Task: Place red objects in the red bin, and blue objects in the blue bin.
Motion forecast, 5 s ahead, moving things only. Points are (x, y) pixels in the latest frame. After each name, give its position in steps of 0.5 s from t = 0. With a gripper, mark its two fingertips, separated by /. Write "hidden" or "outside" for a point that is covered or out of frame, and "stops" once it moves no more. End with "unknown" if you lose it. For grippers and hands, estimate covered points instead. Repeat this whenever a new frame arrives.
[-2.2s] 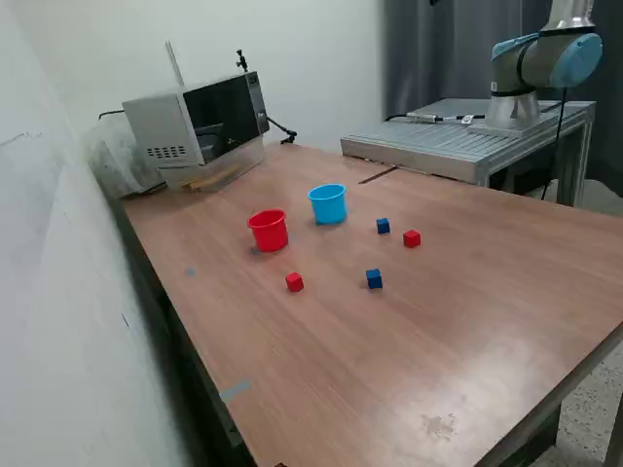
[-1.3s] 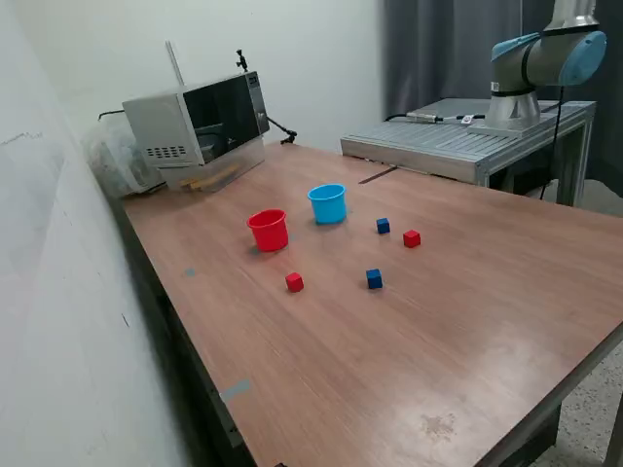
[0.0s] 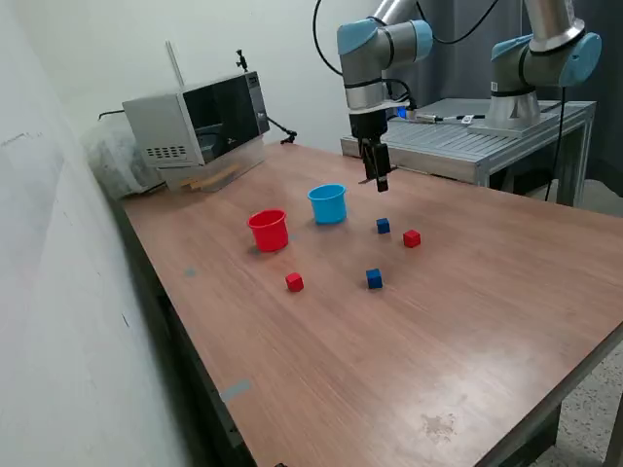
blue cube: (383, 226) (383, 226) (383, 226) (383, 226) (383, 226) (382, 222) (374, 198) (342, 163) (330, 177) hidden hidden
gripper: (372, 179)/(383, 190) (385, 193)/(397, 206) (392, 210)/(405, 225) (385, 215)/(398, 230) (377, 212)/(387, 228) (380, 223)/(380, 223) (377, 193)/(377, 193) (342, 164)/(342, 164) (329, 177)/(329, 177) (320, 178)/(320, 178) (316, 157)/(322, 167)

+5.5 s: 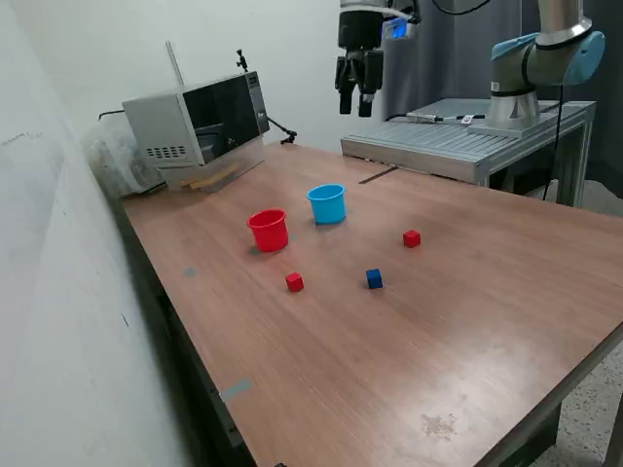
blue cube: (374, 278) (374, 278) (374, 278) (373, 276) (366, 256) (342, 195) (328, 164) (327, 175) (325, 179) hidden hidden
gripper: (346, 115)/(365, 118) (371, 188)/(392, 201) (372, 254)/(389, 277) (374, 275)/(374, 275) (369, 254)/(369, 254) (338, 168)/(338, 168) (329, 162)/(329, 162) (326, 174)/(326, 174) (323, 177)/(323, 177) (322, 164)/(327, 175) (372, 146)/(395, 154)

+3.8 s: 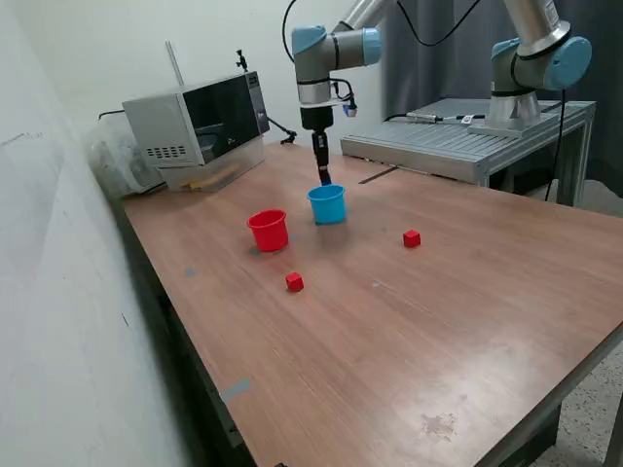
gripper: (323, 176)/(323, 176) (321, 170)/(323, 177) (344, 152)/(358, 162) (398, 151)/(428, 158) (401, 194)/(429, 205) (394, 213)/(420, 225) (397, 220)/(423, 233) (411, 233)/(411, 233) (413, 234)/(413, 234) (397, 206)/(397, 206) (365, 180)/(365, 180)

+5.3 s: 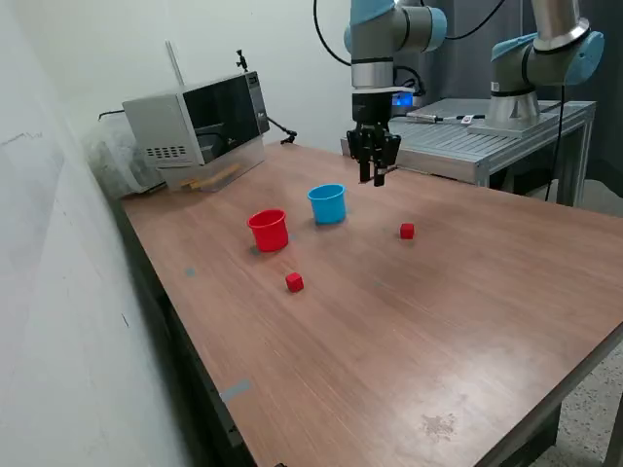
red cube: (407, 231) (407, 231) (407, 231) (406, 229) (406, 229) (406, 229) (410, 229) (407, 212) (385, 167) (330, 149) (280, 167)
gripper: (373, 184)/(373, 184) (403, 196)/(435, 203) (411, 218)/(451, 218) (395, 224)/(433, 221) (396, 224)/(435, 221) (397, 226)/(436, 222) (416, 230)/(416, 230) (413, 225)/(413, 225) (387, 166)/(387, 166) (330, 147)/(330, 147) (279, 169)/(279, 169)

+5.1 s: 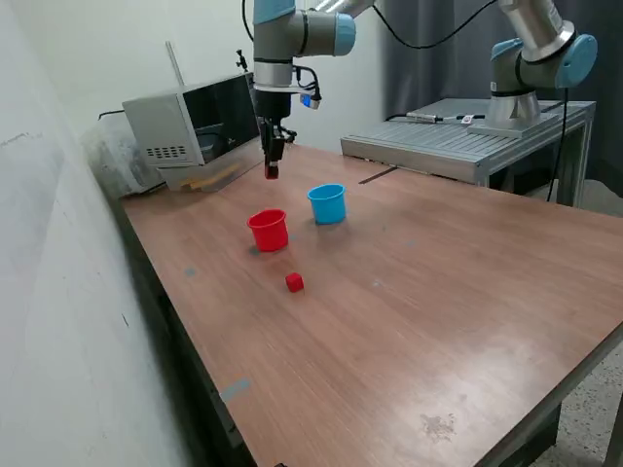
red cube: (272, 171) (269, 189) (269, 199) (269, 205) hidden hidden hidden hidden hidden hidden hidden
gripper: (273, 173)/(273, 173) (269, 191)/(269, 191) (269, 204)/(269, 204) (266, 204)/(266, 204) (266, 185)/(273, 198) (298, 134)/(323, 141) (312, 126)/(345, 129) (304, 194)/(331, 203) (294, 232)/(317, 245) (291, 255)/(313, 271) (285, 268)/(306, 285)

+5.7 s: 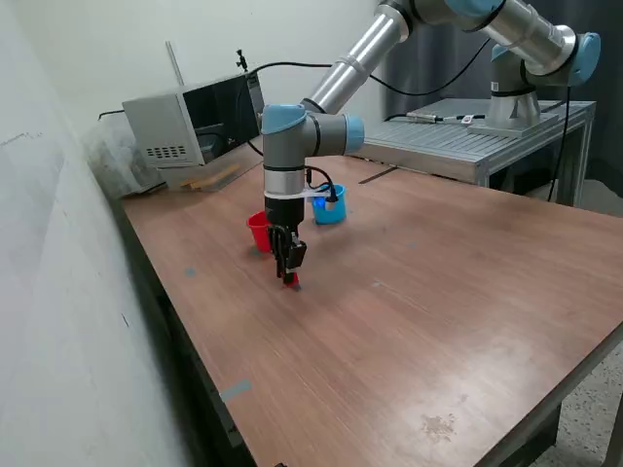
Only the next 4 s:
red cube: (291, 279) (287, 249) (282, 218) (276, 197) (264, 209) (261, 214) hidden hidden hidden
gripper: (286, 280)/(286, 280) (289, 274)/(289, 274) (294, 220)/(294, 220) (270, 195)/(270, 195) (260, 211)/(260, 211) (256, 212)/(256, 212) (252, 193)/(261, 204) (314, 89)/(336, 90) (400, 5)/outside

